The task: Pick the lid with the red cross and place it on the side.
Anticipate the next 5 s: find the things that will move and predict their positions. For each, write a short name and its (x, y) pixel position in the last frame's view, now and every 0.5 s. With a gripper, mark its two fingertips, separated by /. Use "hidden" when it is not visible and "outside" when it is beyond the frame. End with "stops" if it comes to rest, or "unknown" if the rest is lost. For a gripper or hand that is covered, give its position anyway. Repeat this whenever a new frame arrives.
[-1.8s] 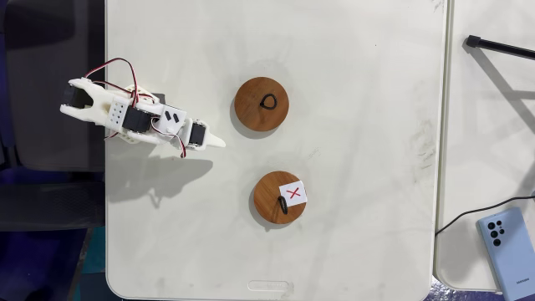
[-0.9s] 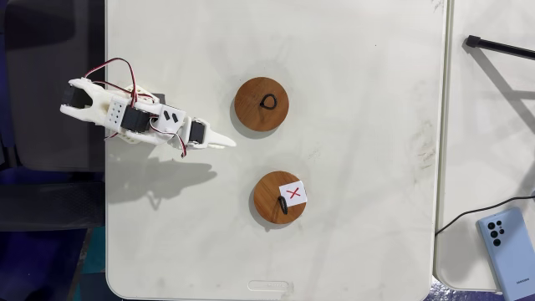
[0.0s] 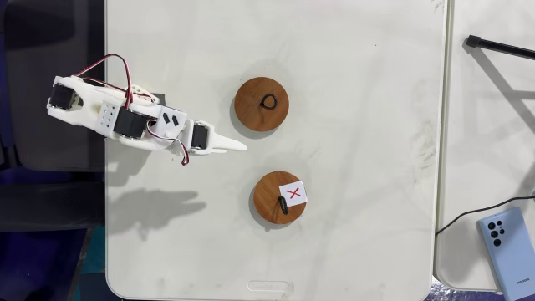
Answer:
white robot gripper: (247, 149)/(227, 151) (254, 156)/(234, 155) (261, 189)/(241, 184) (266, 216)/(245, 208) (267, 219)/(246, 209) (280, 216)/(257, 207) (291, 214)/(267, 206) (294, 215)/(270, 206) stops

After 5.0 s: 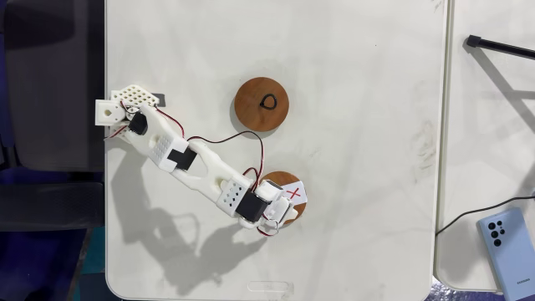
white robot gripper: (297, 214)/(273, 205) (304, 218)/(279, 207) (302, 222)/(277, 209) (300, 226)/(276, 212) (301, 226)/(276, 212) (303, 224)/(277, 212) (298, 218)/(275, 209) (296, 211)/(275, 206) (296, 203)/(275, 203) (298, 197)/(277, 199) (296, 202)/(276, 203)

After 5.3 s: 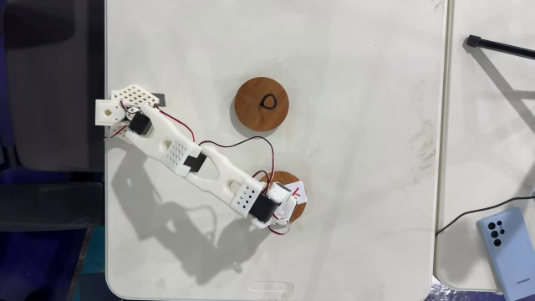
white robot gripper: (295, 205)/(275, 205) (295, 202)/(275, 206) (293, 200)/(275, 206) (293, 199)/(275, 206) (293, 197)/(275, 206) (292, 195)/(276, 204) (294, 190)/(277, 200) (291, 197)/(275, 206) (290, 201)/(274, 208) (287, 202)/(276, 208) (285, 203)/(277, 207)

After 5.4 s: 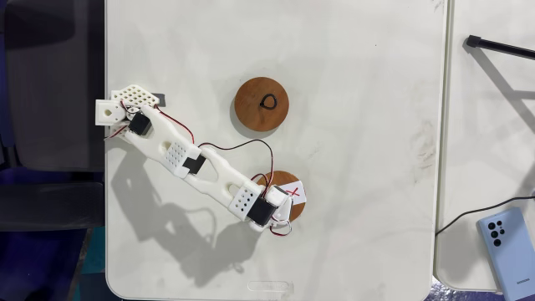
wooden lid with red cross: (279, 196) (275, 199) (271, 201) (265, 201) (266, 125) (231, 46) (196, 18) (217, 23) (238, 28) (246, 25) (237, 11)
white robot gripper: (283, 204)/(278, 207) (278, 205)/(273, 207) (274, 206)/(269, 208) (269, 206)/(264, 207) (271, 128)/(266, 130) (236, 43)/(231, 46) (200, 10)/(195, 13) (220, 15)/(216, 18) (241, 20)/(237, 23) (253, 23)/(249, 26) outside

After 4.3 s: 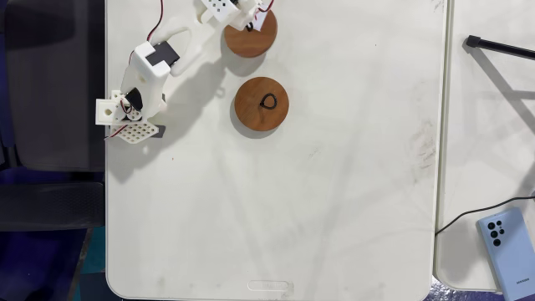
wooden lid with red cross: (250, 31) (240, 17) (231, 3) (230, 0) hidden (237, 0) stops

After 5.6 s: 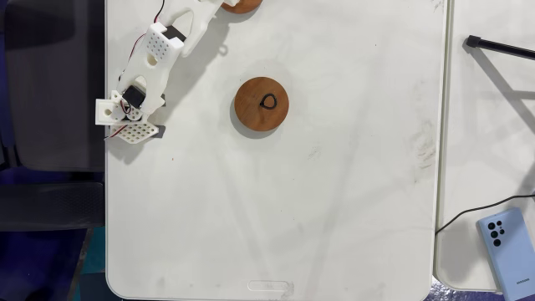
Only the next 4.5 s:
white robot gripper: outside outside (237, 0)/(225, 18) (251, 68)/(232, 81) (261, 133)/(236, 141) (251, 127)/(232, 135) (242, 121)/(227, 130) (235, 118)/(222, 127) (232, 121)/(217, 130) (230, 124)/(213, 132)

